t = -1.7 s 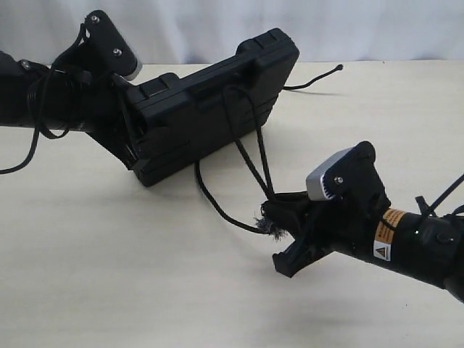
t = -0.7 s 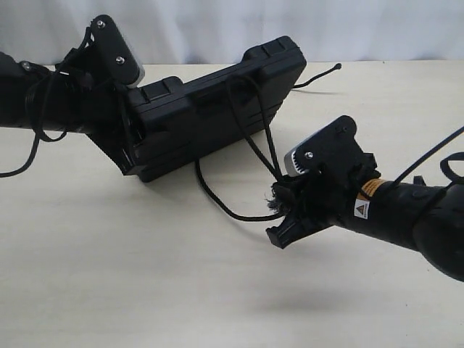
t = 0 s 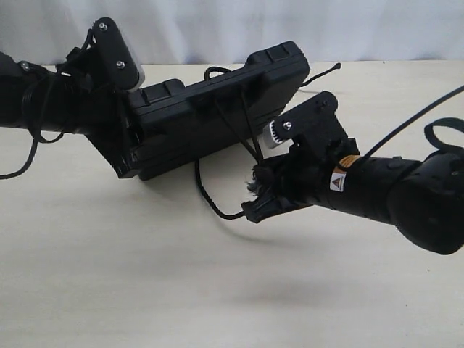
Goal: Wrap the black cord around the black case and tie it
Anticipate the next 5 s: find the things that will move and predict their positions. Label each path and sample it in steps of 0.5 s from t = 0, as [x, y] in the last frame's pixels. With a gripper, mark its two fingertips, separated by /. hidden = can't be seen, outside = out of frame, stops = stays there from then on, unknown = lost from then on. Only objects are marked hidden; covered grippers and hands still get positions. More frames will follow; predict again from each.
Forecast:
black plastic case: [216, 112] [227, 126] [234, 135] [235, 137] [238, 142] [241, 148] [245, 154] [245, 156] [246, 158] [250, 173] [255, 194]
black cord: [241, 138] [245, 134] [247, 132] [248, 132] [249, 132] [248, 133] [248, 134] [248, 134] [251, 133] [256, 132] [260, 131]
robot's left gripper: [146, 102]/[164, 138] [163, 113]/[174, 154] [169, 121]/[177, 163] [171, 124]/[179, 166] [181, 139]/[188, 206] [144, 29]/[182, 101] [179, 53]/[223, 51] [205, 86]/[233, 84] [236, 98]/[236, 97] [241, 93]/[241, 93] [243, 90]/[243, 90]
robot's right gripper: [258, 171]/[265, 167] [258, 159]/[265, 157] [260, 159]/[267, 157] [260, 159]/[267, 157] [261, 166]/[268, 164] [261, 166]/[268, 164] [261, 168]/[268, 166] [261, 169]/[268, 167] [257, 171]/[273, 167] [247, 190]/[288, 177] [266, 208]/[312, 187]

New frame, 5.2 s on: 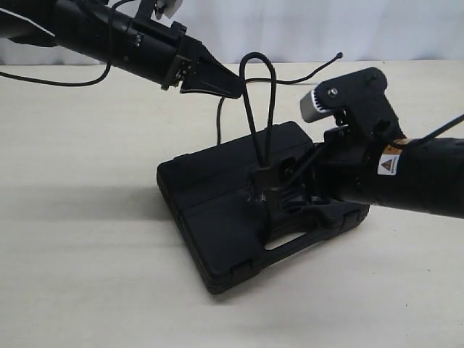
black plastic case: [257, 202] [257, 202] [257, 202] [257, 202] [257, 202] [257, 202] [257, 202] [259, 192] [261, 186] stops
black cord: [261, 130] [261, 130] [270, 133] [272, 132] [274, 132] [274, 132] [273, 132] [275, 122] [270, 115] [261, 117] [258, 118]
robot's left gripper: [243, 90]/[243, 90] [243, 91]/[244, 91] [213, 96]/[219, 99] [187, 70]/[203, 81] [212, 92]/[226, 104] [217, 103]/[232, 114] [218, 114]/[218, 114] [191, 97]/[191, 97] [199, 99]/[199, 99] [114, 135]/[114, 135] [137, 62]/[156, 72]
robot's right gripper: [258, 179]/[305, 161] [250, 172]/[276, 164] [275, 176]/[283, 173] [283, 176]/[291, 174] [282, 173]/[290, 171] [282, 173]/[290, 171] [282, 173]/[290, 171] [317, 162]/[324, 159] [306, 142]/[313, 138] stops

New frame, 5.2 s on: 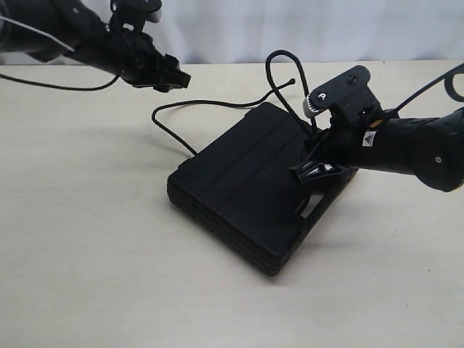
black plastic case: [261, 186] [261, 186] [261, 186] [261, 186] [261, 186] [261, 186] [263, 183] [272, 174] stops
robot's left gripper: [160, 76]/[185, 85] [172, 90]/[188, 104] [178, 100]/[193, 112] [179, 94]/[180, 95] [146, 85]/[147, 87] [155, 82]/[156, 83] [155, 77]/[156, 79] [158, 83]/[158, 84] [172, 72]/[173, 74] [166, 68]/[167, 70] [178, 75]/[178, 76]
robot's right gripper: [307, 146]/[314, 142] [309, 153]/[316, 149] [310, 155]/[317, 151] [310, 152]/[318, 150] [310, 145]/[318, 144] [311, 157]/[319, 154] [323, 161]/[329, 157] [332, 146]/[336, 143] [318, 168]/[322, 166] [329, 161]/[333, 160] [320, 165]/[323, 164]

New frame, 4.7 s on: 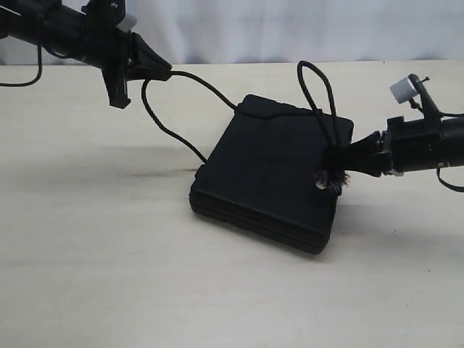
black cord: [260, 120] [260, 120] [266, 136] [264, 127] [261, 117] [270, 123] [285, 129] [296, 126] [299, 121] [298, 116] [295, 110]
robot's left gripper: [170, 72]/[171, 74] [181, 69]/[181, 70] [209, 95]/[209, 96] [185, 82]/[186, 83] [167, 70]/[167, 72] [179, 81]/[179, 82] [243, 85]/[243, 86] [261, 91]/[261, 92] [261, 87]/[262, 87] [246, 70]/[255, 97] [286, 61]/[296, 98]
robot's right gripper: [325, 161]/[328, 159] [320, 164]/[322, 163] [304, 173]/[306, 171] [317, 171]/[319, 169] [325, 167]/[326, 165] [316, 174]/[318, 173] [310, 172]/[313, 172] [310, 156]/[328, 156] [336, 108]/[349, 113] [350, 83]/[352, 84] [351, 44]/[353, 45]

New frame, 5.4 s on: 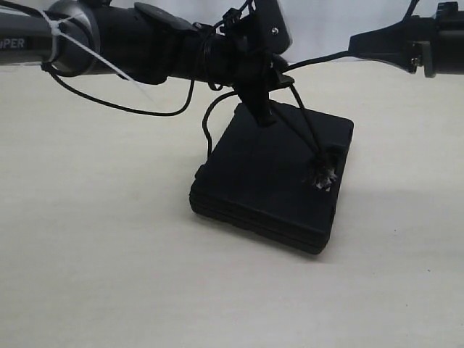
black plastic case: [273, 173] [273, 173] [273, 173] [277, 167] [267, 160] [262, 161] [268, 166] [268, 170] stops
black cord: [294, 109] [291, 97] [241, 126] [210, 135] [186, 139] [177, 154] [180, 171] [180, 179] stops
robot's left gripper: [287, 65]/[293, 82] [290, 37]/[291, 39] outside [96, 28]/[97, 28] [14, 56]/[15, 56] outside outside outside [41, 17]/[41, 17] [85, 120]/[86, 120] [52, 70]/[52, 70]
robot's right gripper: [350, 46]/[352, 47] [350, 64]/[381, 82] [342, 163]/[390, 174] [343, 168]/[351, 172] [333, 164]/[341, 166] [313, 155]/[322, 157] [320, 143]/[326, 144] [312, 141]/[320, 143] [337, 132]/[353, 131] [463, 160]/outside outside

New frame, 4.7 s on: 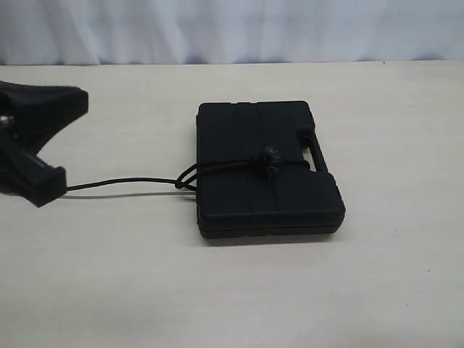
robot's left gripper: [81, 102]/[81, 102] [50, 68]/[51, 68] outside outside outside outside outside stops

